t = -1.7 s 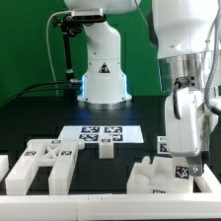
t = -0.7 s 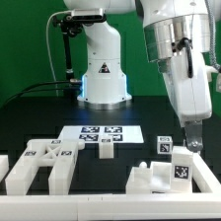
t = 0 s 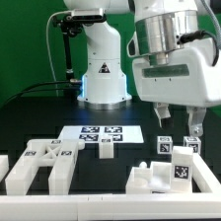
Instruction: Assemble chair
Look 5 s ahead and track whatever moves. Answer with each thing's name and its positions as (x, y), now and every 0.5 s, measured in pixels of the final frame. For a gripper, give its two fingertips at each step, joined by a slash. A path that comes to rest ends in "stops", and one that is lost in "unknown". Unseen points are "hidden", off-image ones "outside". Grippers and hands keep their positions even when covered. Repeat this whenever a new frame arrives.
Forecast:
white chair leg: (106, 145) (106, 145) (106, 145) (106, 145) (106, 145) (106, 145) (106, 145) (106, 145) (107, 145) (109, 136) (109, 116)
gripper: (172, 132)/(193, 138) (165, 127)/(198, 129) (130, 136)/(167, 136) (126, 136)/(162, 137) (92, 142)/(126, 138) (89, 145)/(122, 142) (86, 146)/(118, 144) (94, 146)/(125, 147) (101, 147)/(117, 147) (102, 147)/(115, 147) (103, 113)/(119, 113)

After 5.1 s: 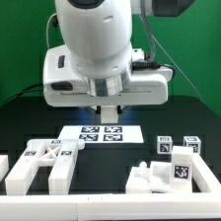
white chair leg: (109, 112) (123, 113) (123, 111) (125, 128) (129, 147) (135, 153) (139, 160) (139, 164) stops
gripper: (101, 112)/(116, 111) (113, 110)/(131, 108) (112, 100)/(131, 98) (116, 114)/(135, 114) (119, 130)/(138, 131) (128, 139)/(147, 139) (131, 143)/(149, 143) (130, 148)/(148, 148) (121, 150)/(158, 150) (118, 150)/(160, 151) (121, 146)/(163, 145)

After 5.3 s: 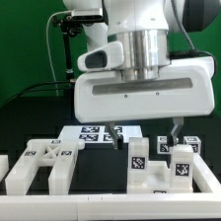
white chair seat: (160, 182) (160, 182) (159, 182) (172, 183) (178, 183) (178, 184) (178, 184) (176, 184) (178, 184) stops
white chair leg: (182, 167) (182, 167) (181, 167) (194, 168) (200, 170) (200, 170) (200, 170) (199, 170) (200, 170) stops
white chair leg: (138, 164) (138, 164) (135, 164) (147, 165) (153, 166) (154, 167) (153, 167) (150, 169) (153, 169) (155, 169) (155, 169)
gripper: (125, 147)/(168, 145) (118, 155)/(153, 154) (126, 155)/(145, 154) (135, 155)/(151, 158) (143, 157)/(153, 161) (131, 156)/(173, 158) (129, 159)/(172, 157) (142, 158)/(160, 159) (155, 156)/(165, 161) (155, 157)/(166, 166) (141, 158)/(178, 163)

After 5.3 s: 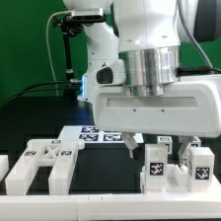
gripper: (140, 159)/(178, 163) (151, 159)/(166, 162) (165, 160)/(169, 167) (170, 159)/(170, 170) (143, 156)/(173, 164) (146, 158)/(169, 163) (153, 156)/(157, 162) (161, 159)/(158, 166) (145, 157)/(167, 165) (136, 163)/(177, 165) (147, 164)/(167, 166)

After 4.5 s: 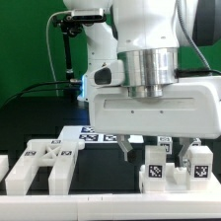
gripper: (136, 163)/(177, 165) (147, 164)/(167, 166) (154, 160)/(163, 166) (162, 159)/(162, 166) (146, 160)/(170, 170) (138, 162)/(177, 167) (144, 163)/(169, 166) (150, 162)/(160, 167) (155, 161)/(154, 168) (156, 152)/(156, 165) (158, 127)/(161, 136)

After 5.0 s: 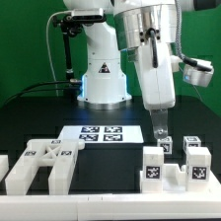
white chair seat: (177, 184) (177, 184) (177, 184) (177, 184) (177, 184) (177, 184) (176, 183) (177, 182) (163, 177) (148, 151) (144, 137)
white chair leg: (198, 170) (198, 170) (198, 170) (198, 170) (198, 170) (198, 170) (198, 169) (199, 169) (186, 164) (172, 140) (167, 134)
white chair leg: (153, 170) (153, 170) (153, 170) (153, 170) (153, 170) (153, 170) (153, 170) (155, 169) (143, 162) (129, 139) (124, 134)
gripper: (158, 127)/(161, 136) (154, 127)/(170, 133) (147, 128)/(181, 130) (124, 147)/(165, 147) (119, 167)/(158, 168) (125, 183)/(165, 184) (131, 186)/(158, 186) (142, 186)/(144, 186) (142, 186)/(144, 186) (114, 149)/(116, 149) (120, 141)/(122, 140)

